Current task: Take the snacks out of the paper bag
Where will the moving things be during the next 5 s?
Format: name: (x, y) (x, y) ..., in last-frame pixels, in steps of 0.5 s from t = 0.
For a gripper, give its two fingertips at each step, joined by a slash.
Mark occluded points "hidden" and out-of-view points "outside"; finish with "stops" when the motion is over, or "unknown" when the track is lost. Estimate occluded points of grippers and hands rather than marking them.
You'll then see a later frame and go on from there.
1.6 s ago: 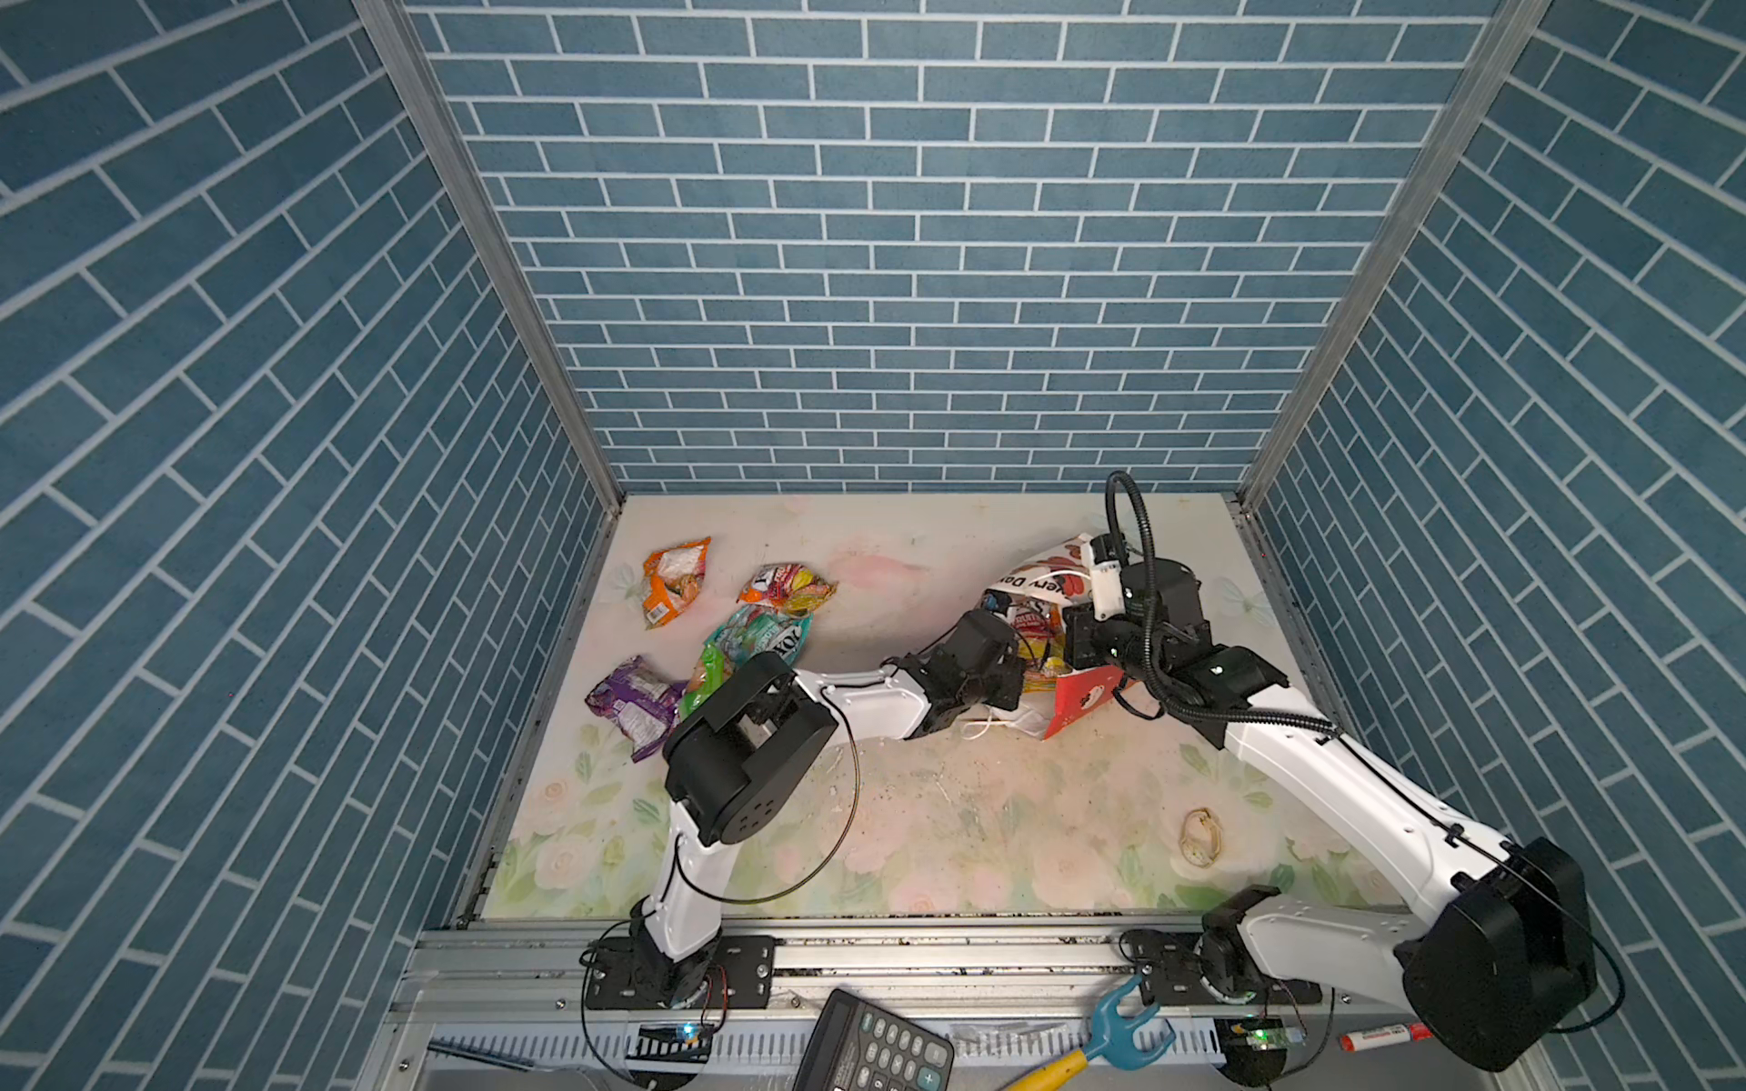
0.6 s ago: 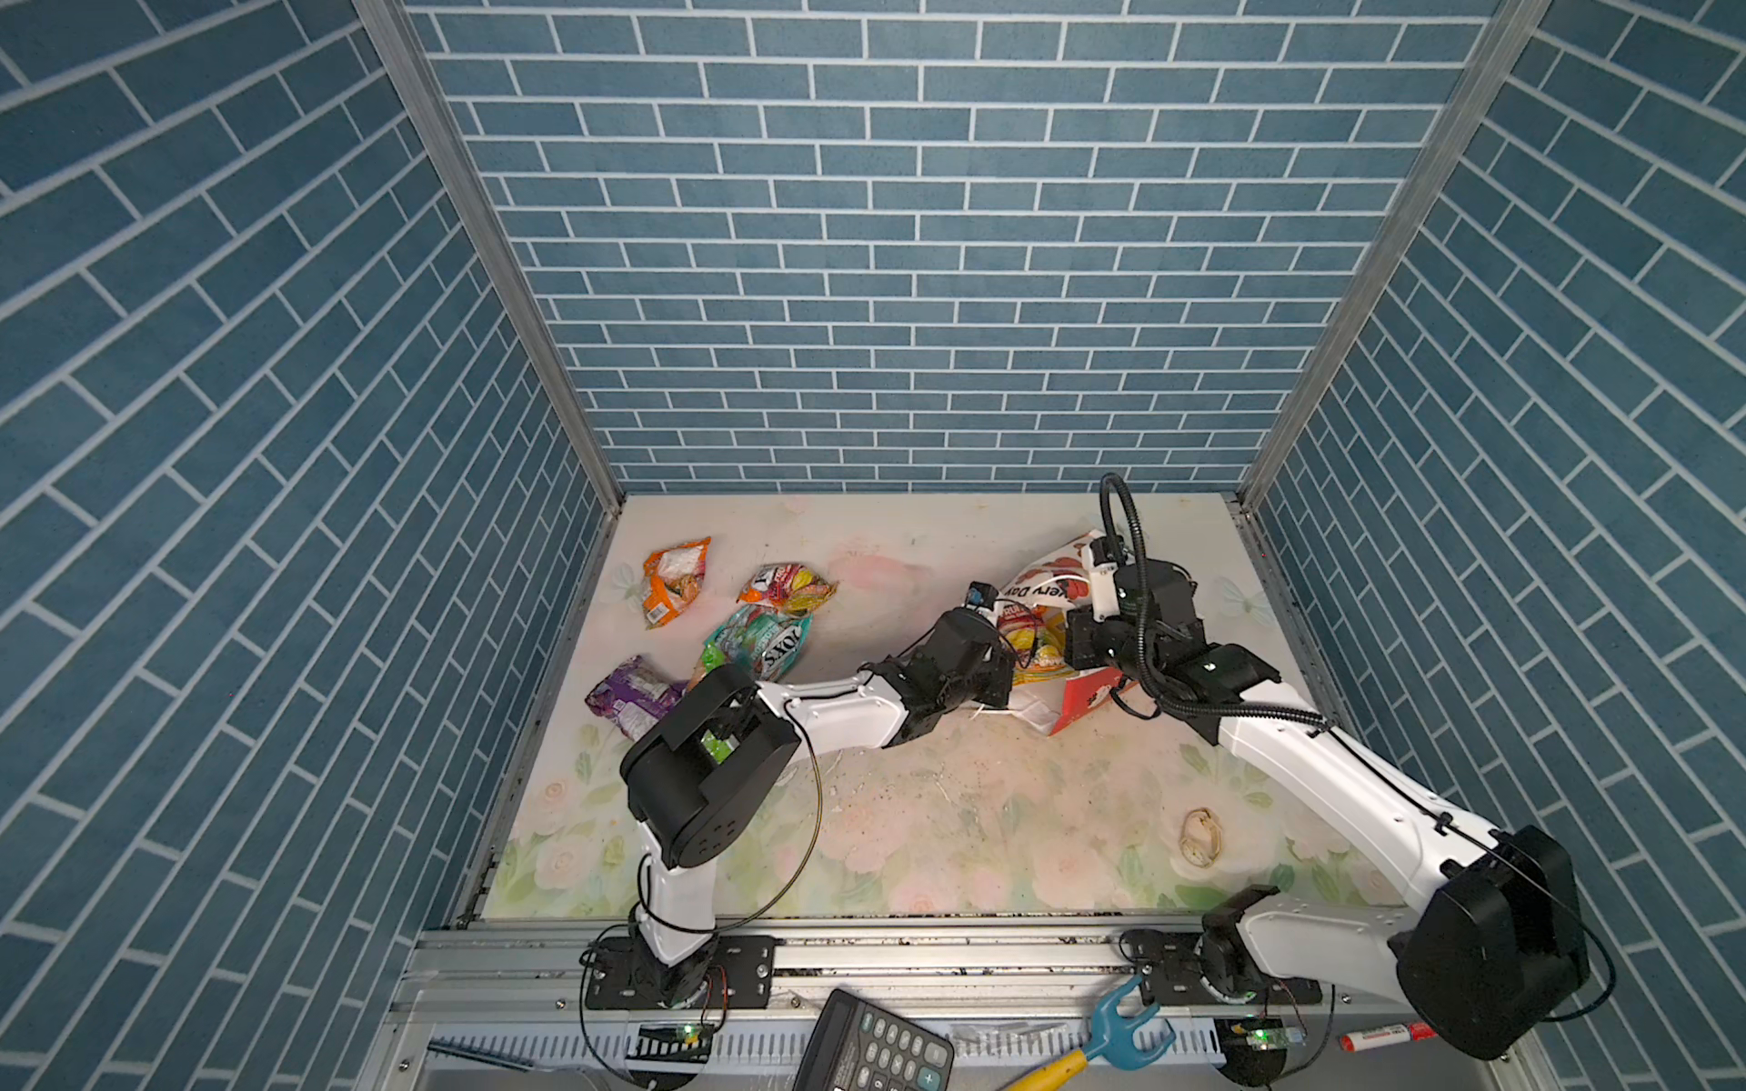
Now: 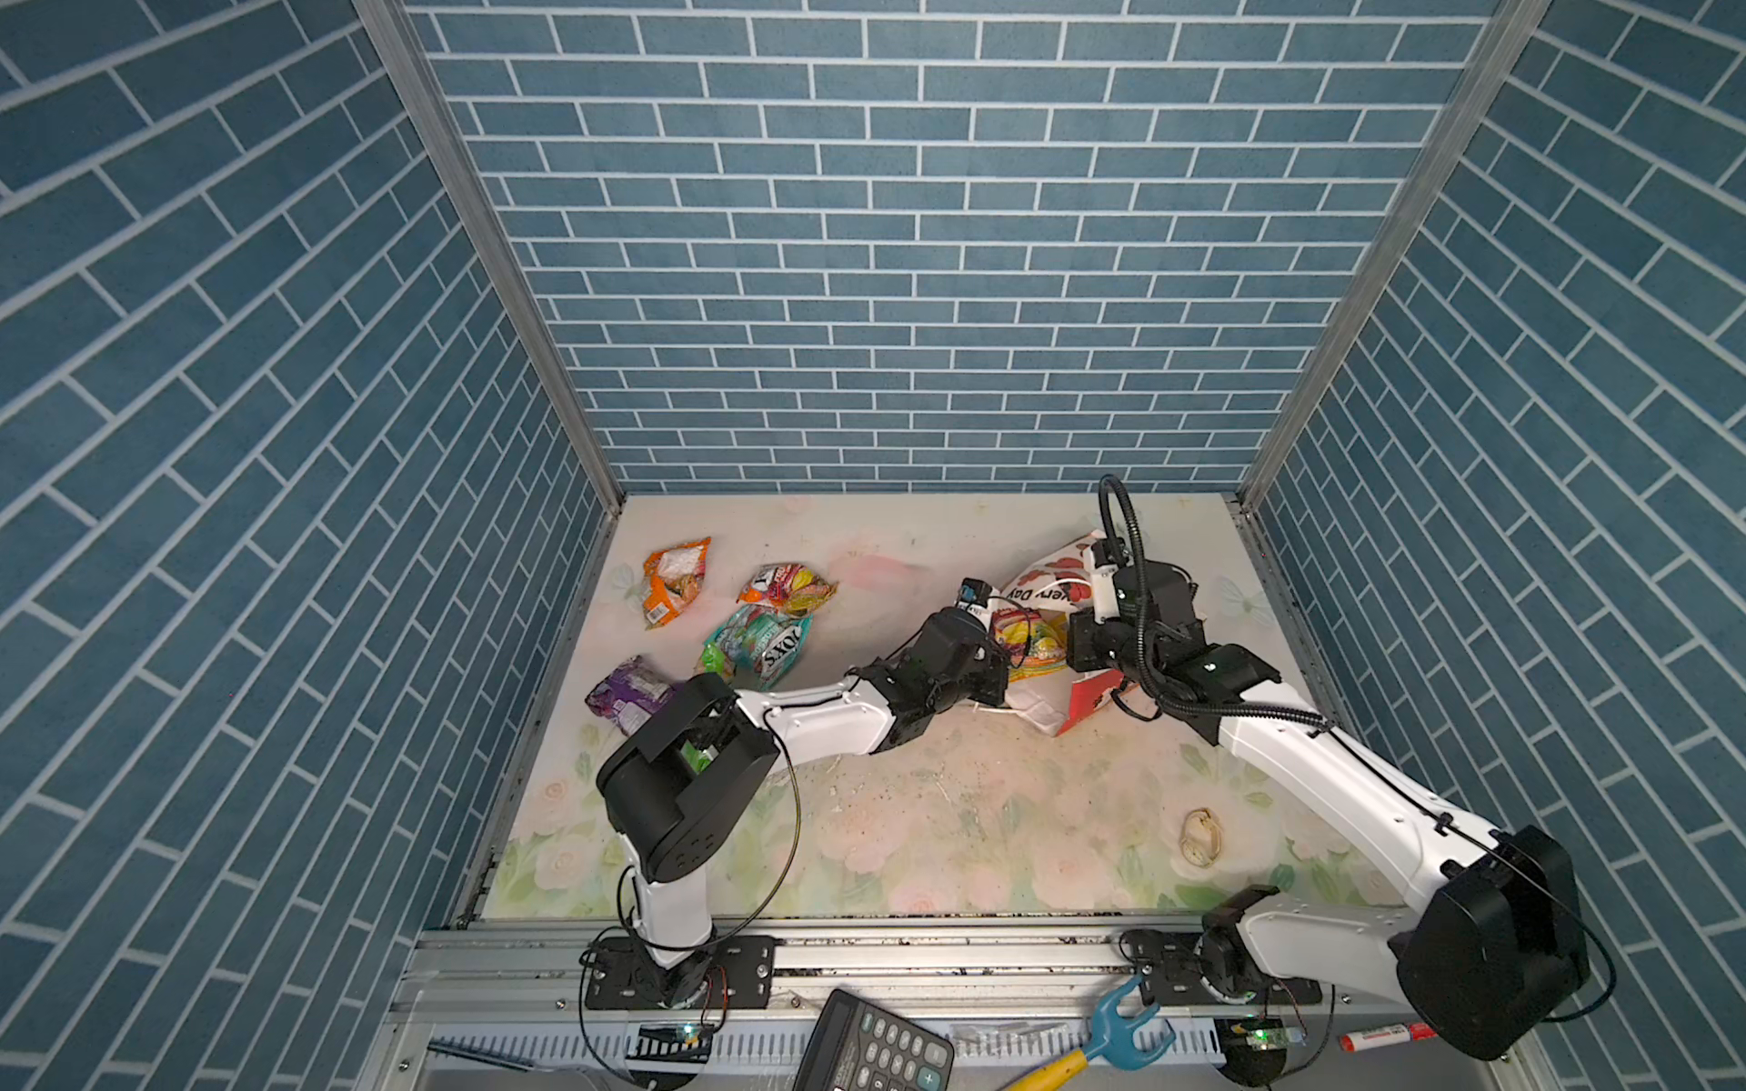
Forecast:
multicoloured fruit candy packet: (1026, 641) (1024, 636) (1022, 631) (1016, 625) (1008, 616) (990, 599) (931, 574) (850, 554) (802, 574) (800, 607) (791, 633)
robot's left gripper: (1004, 653)/(1005, 654) (1007, 644)/(1007, 644) (1007, 642)/(1007, 643) (1000, 635)/(1001, 635) (994, 629)/(994, 629) (985, 612)/(986, 612) (921, 585)/(922, 585) (845, 568)/(846, 568) (797, 589)/(798, 589) (766, 596)/(808, 587) (779, 572)/(838, 561)

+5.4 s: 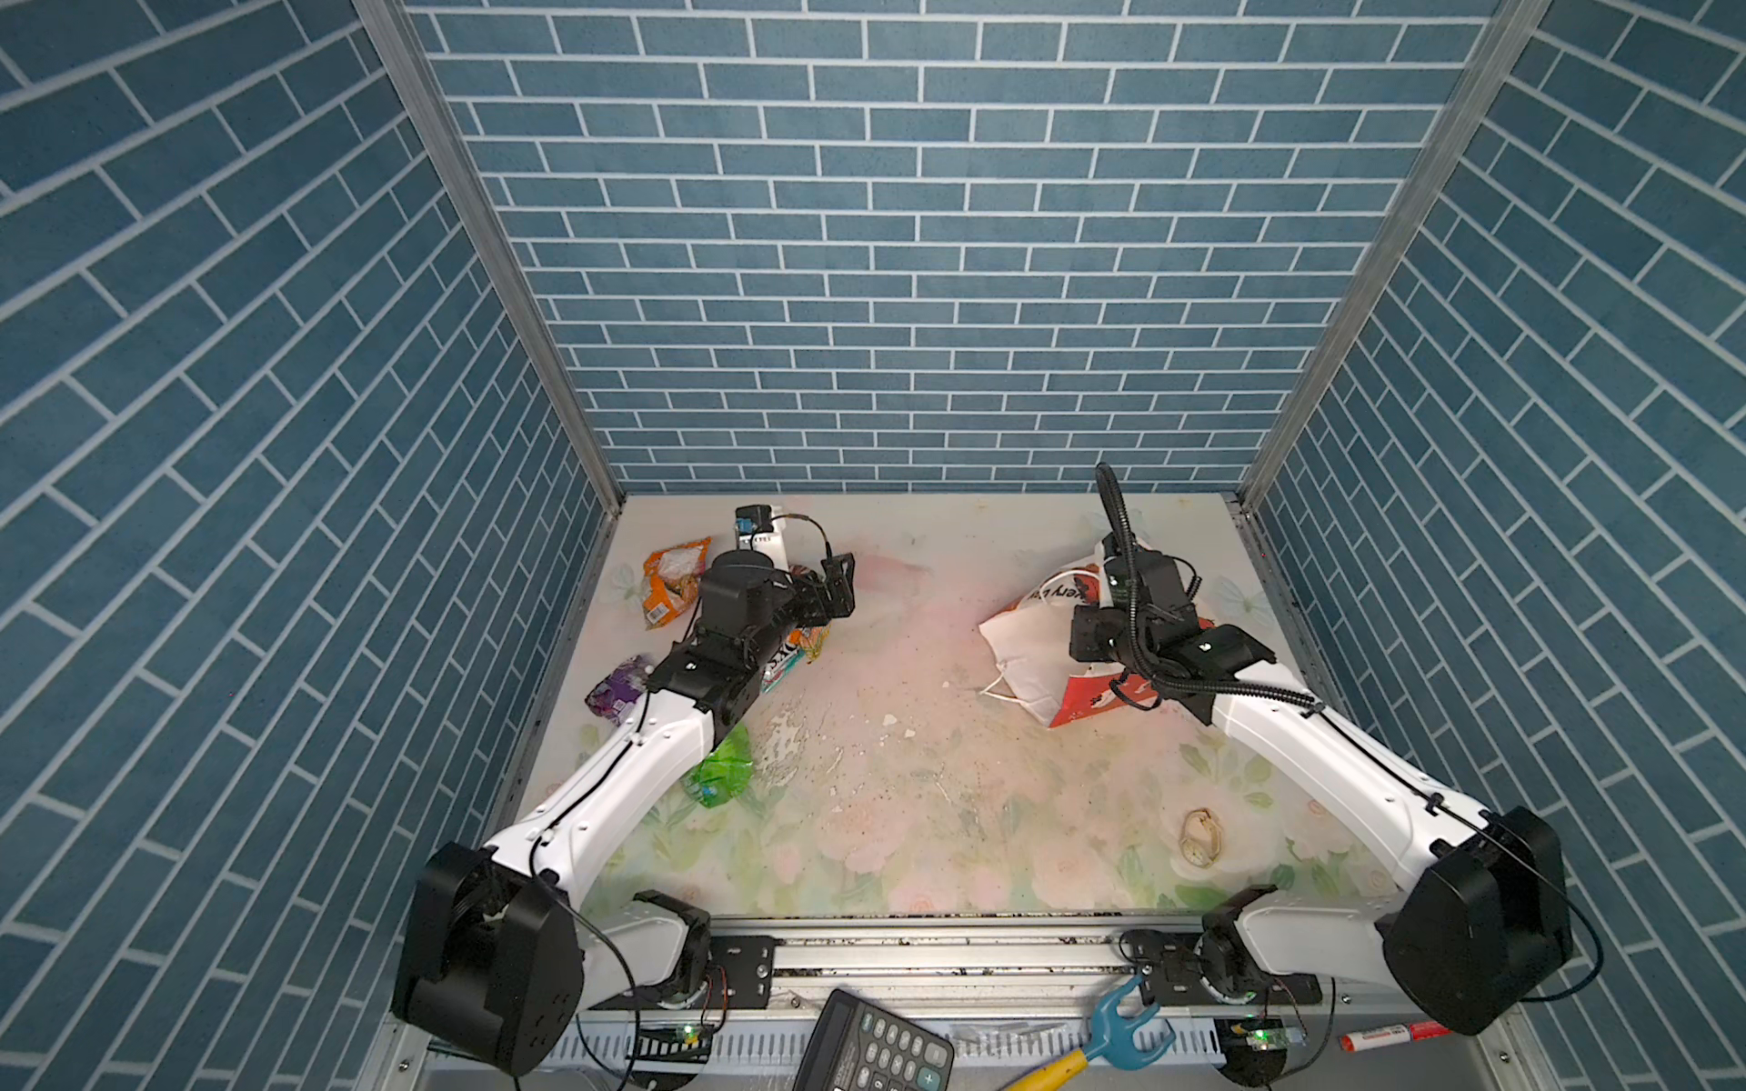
multicoloured fruit candy packet: (791, 636) (791, 636) (808, 636) (828, 636) (845, 638) (854, 638) stops
robot's left gripper: (789, 567)/(852, 559) (787, 578)/(852, 572) (844, 596)/(909, 602) (891, 640)/(948, 656) (925, 666)/(971, 687) (966, 675)/(999, 691) (1005, 648)/(1033, 664) (1020, 667)/(1042, 687) (1033, 666)/(1061, 695) (1036, 653)/(1075, 683) (1033, 643)/(1076, 666)

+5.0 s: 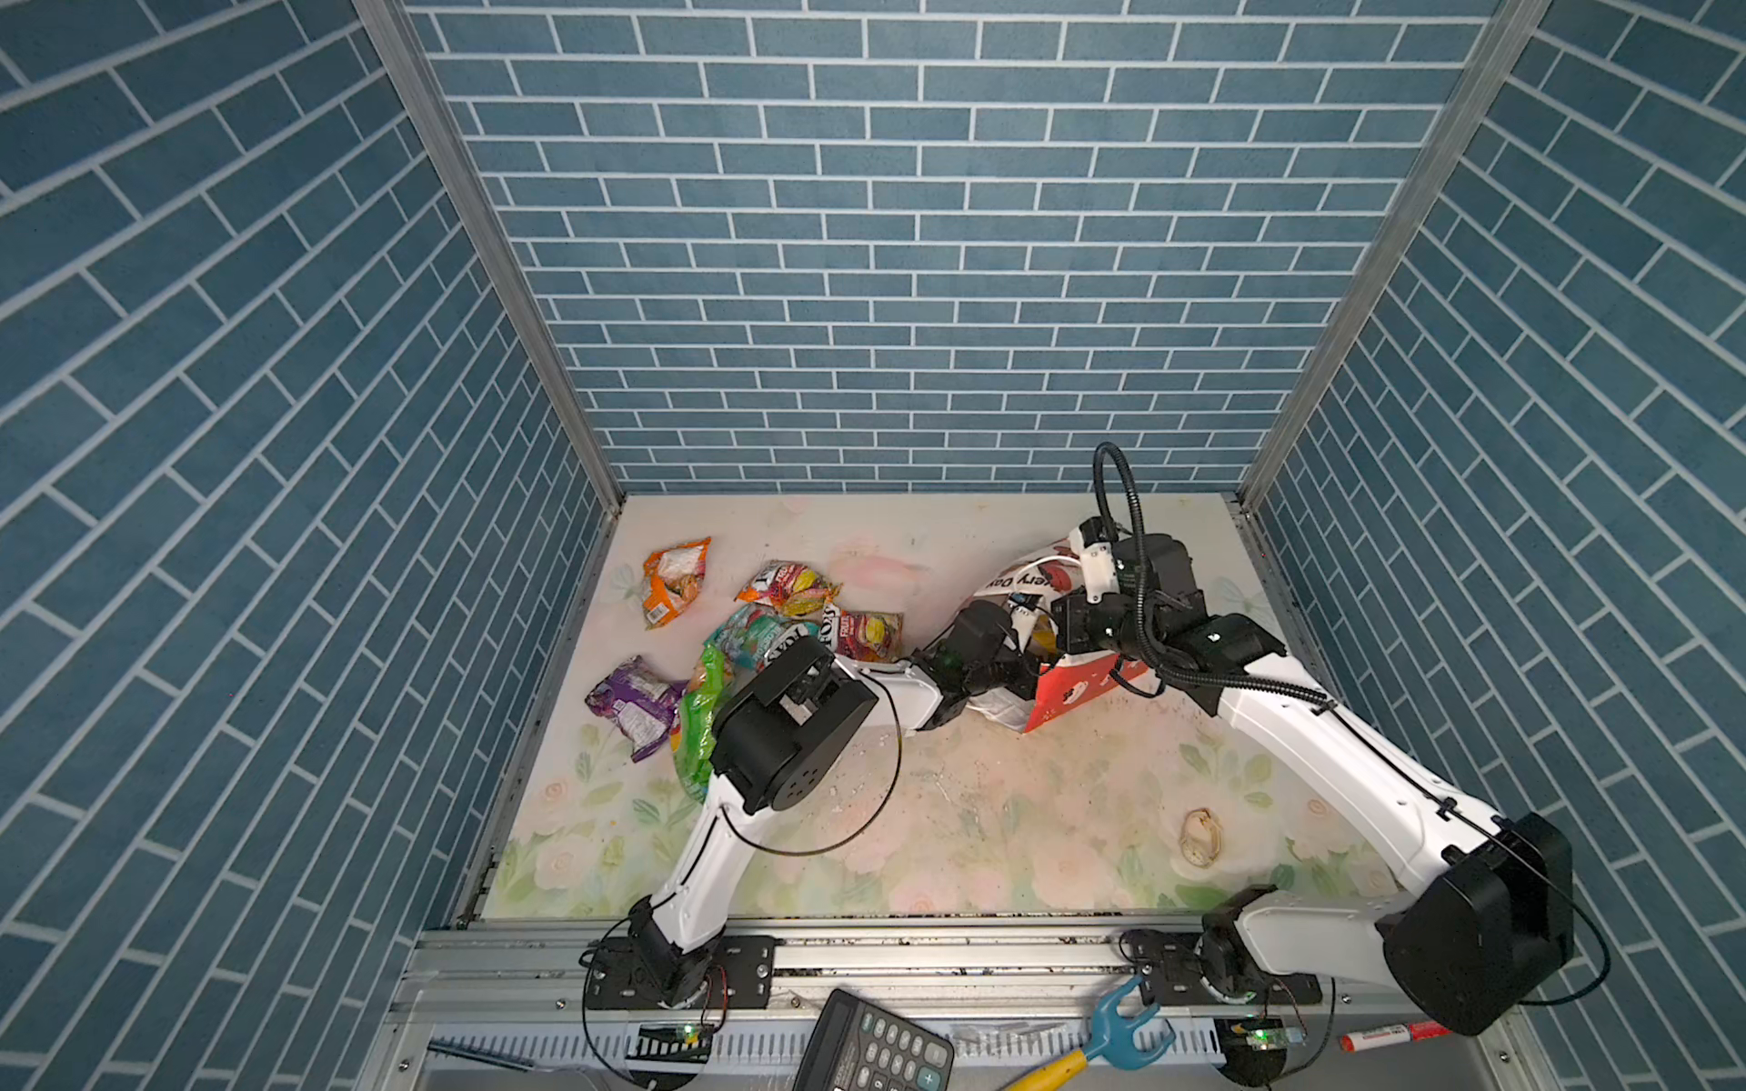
robot's left gripper: (1033, 642)/(1076, 666) (1034, 643)/(1077, 662) (1036, 640)/(1077, 652) (1028, 638)/(1073, 639) (1044, 626)/(1084, 620) (1060, 625)/(1062, 625) (1051, 629)/(1053, 629) (1038, 638)/(1040, 638) (1028, 640)/(1030, 640) stops

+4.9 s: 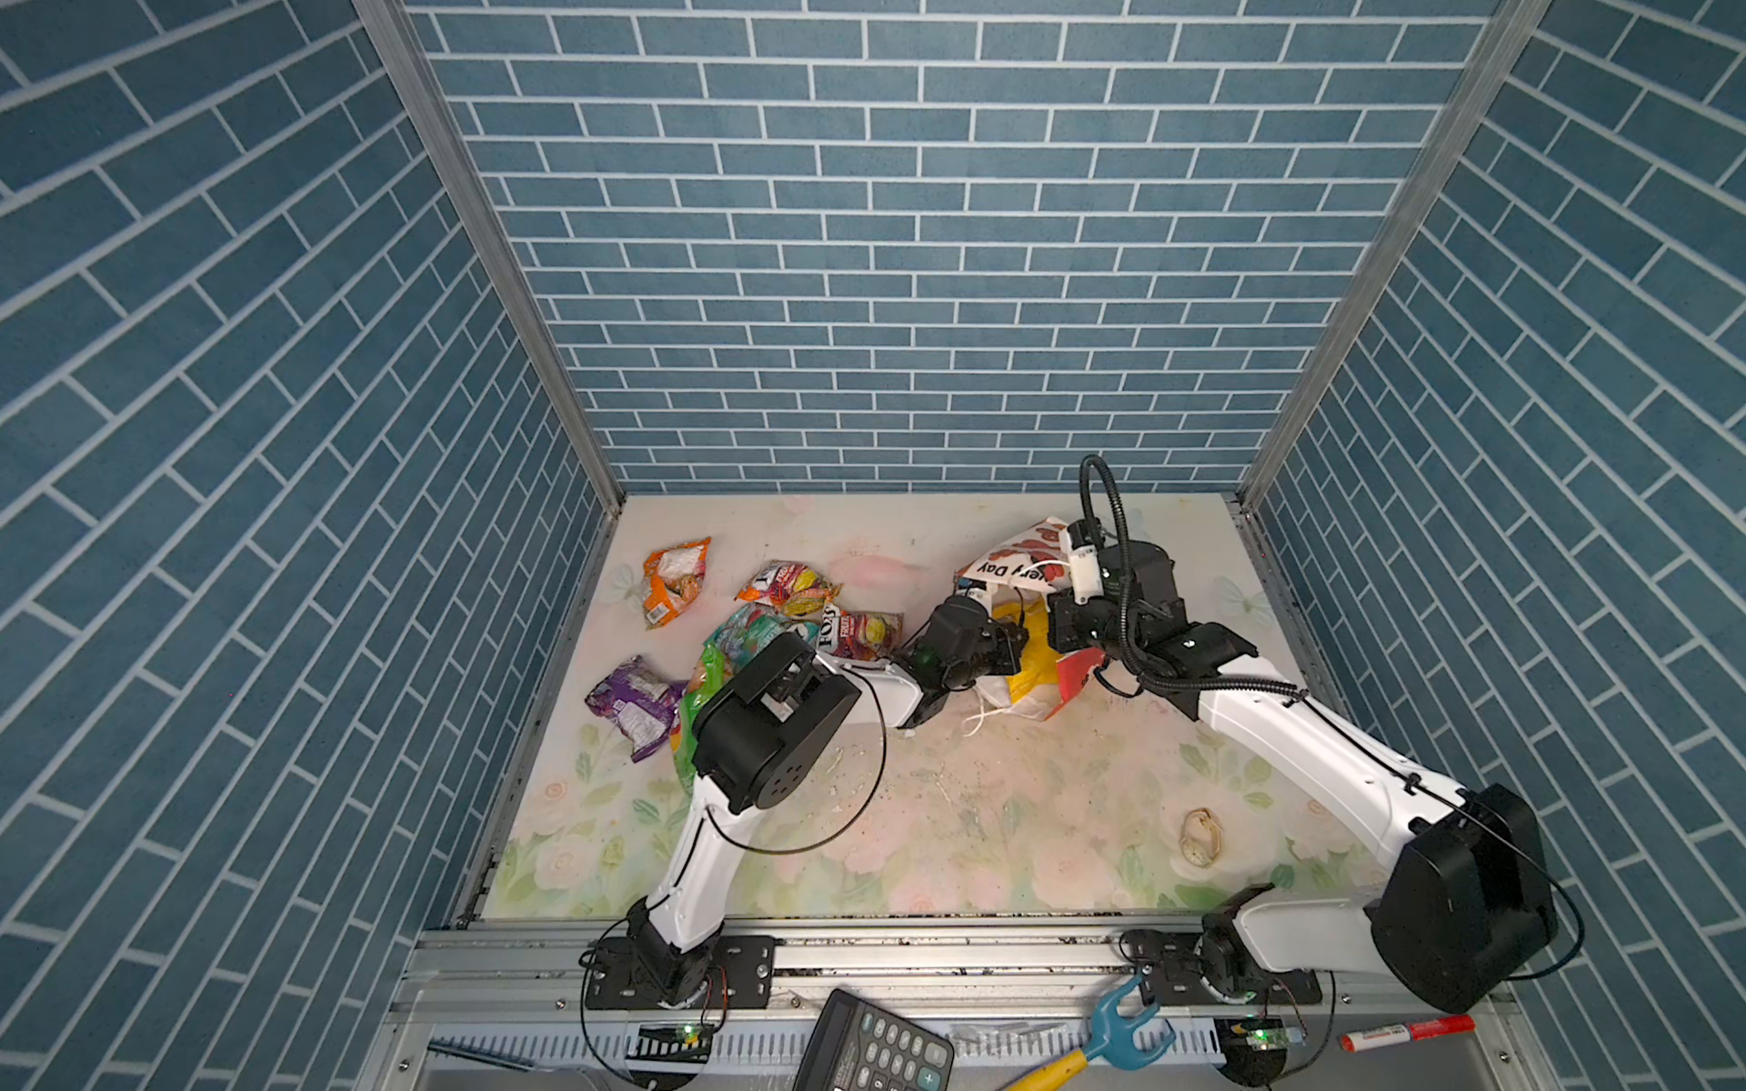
red and white paper bag: (1067, 619) (1079, 619) (1087, 619) (1088, 619) (1088, 619) (1091, 619) (1076, 608) (1061, 596) (1059, 579) stops
yellow snack packet: (1023, 646) (1005, 625) (969, 594) (917, 565) (848, 570) (808, 597) (853, 586) (895, 576) stops
robot's left gripper: (1024, 633)/(1025, 633) (987, 596)/(989, 596) (971, 588)/(973, 588) (908, 556)/(910, 556) (839, 563)/(841, 562) (786, 583)/(806, 575) (772, 575)/(827, 556) (768, 567)/(824, 549) (766, 576)/(823, 559) (766, 575)/(823, 557) (697, 588)/(768, 576)
robot's right gripper: (1051, 599)/(1053, 599) (1066, 600)/(1068, 600) (1074, 596)/(1076, 596) (1077, 604)/(1079, 604) (1079, 608)/(1082, 608) (1079, 607)/(1082, 607) (1075, 598)/(1077, 598) (1038, 568)/(1040, 568) (992, 569)/(1047, 568) (1013, 603)/(1068, 597) (1115, 600)/(1187, 606)

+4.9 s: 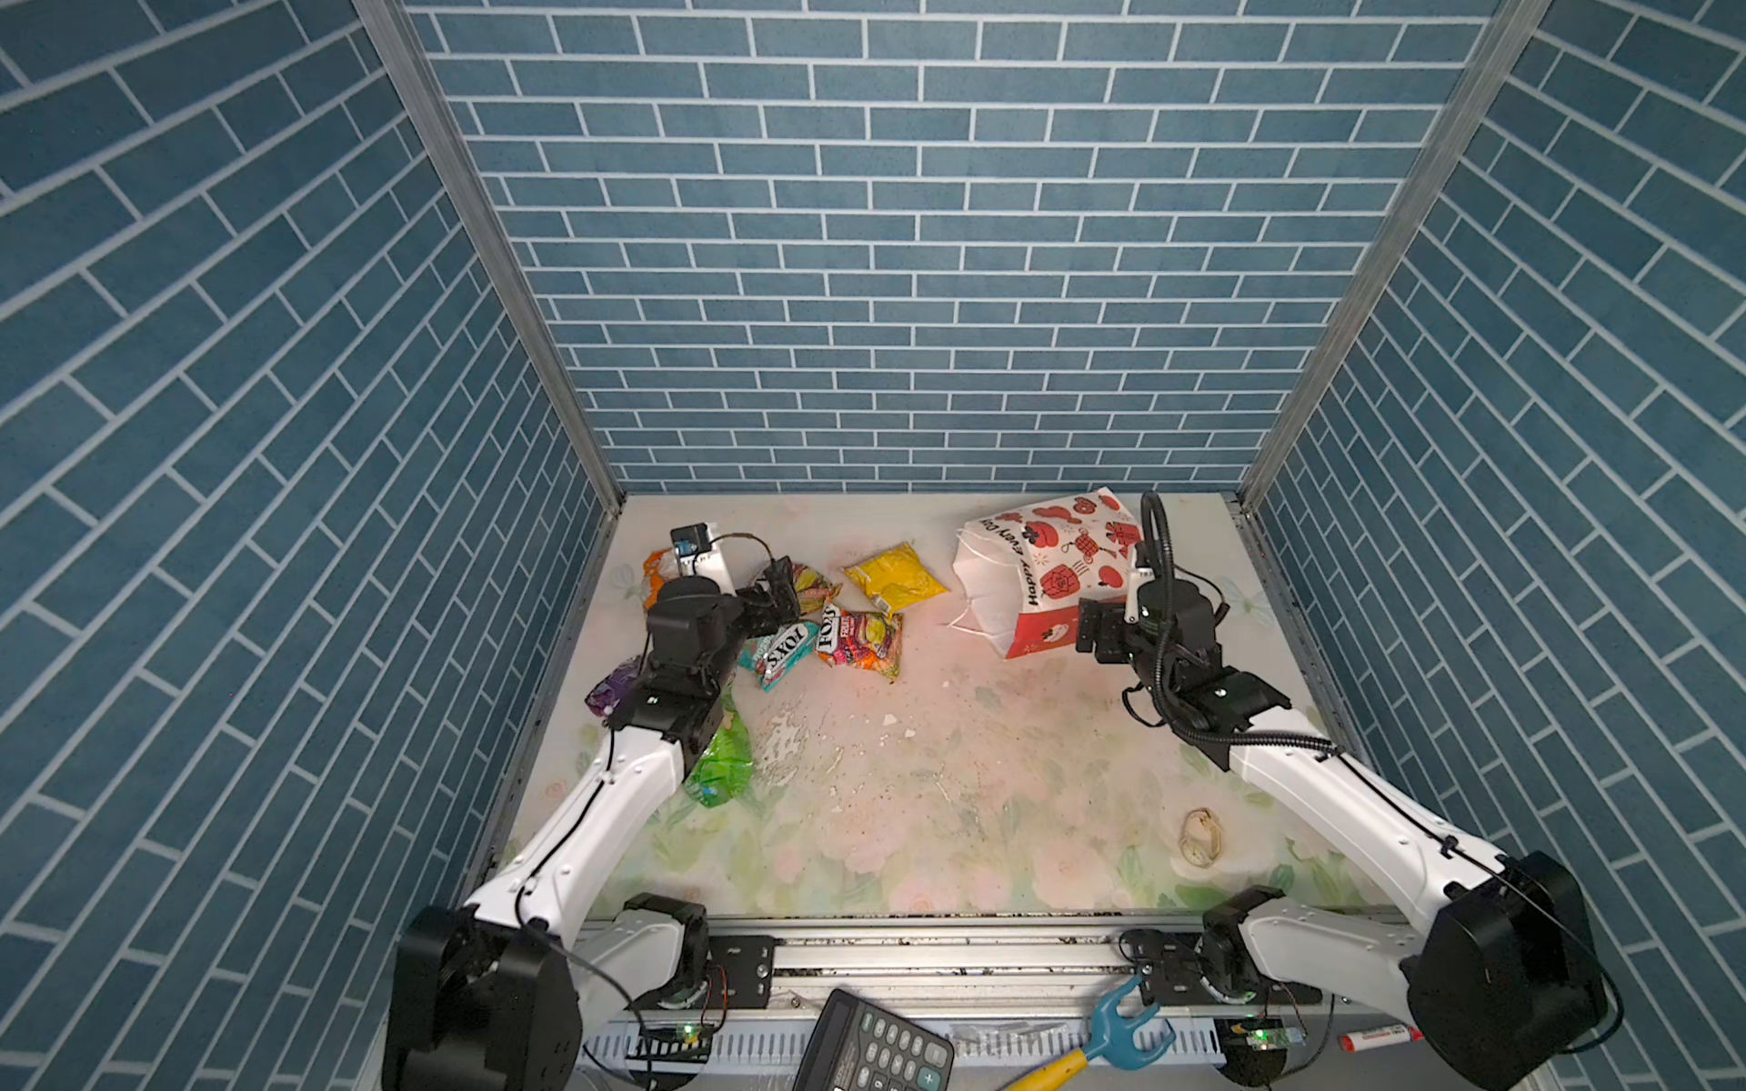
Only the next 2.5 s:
robot's left gripper: (721, 575)/(788, 562) (672, 634)/(745, 627) stops
robot's right gripper: (1084, 602)/(1153, 603) (1179, 623)/(1253, 642) (1198, 651)/(1269, 673) (1208, 646)/(1278, 671) (1181, 638)/(1248, 654) (1172, 640)/(1240, 654)

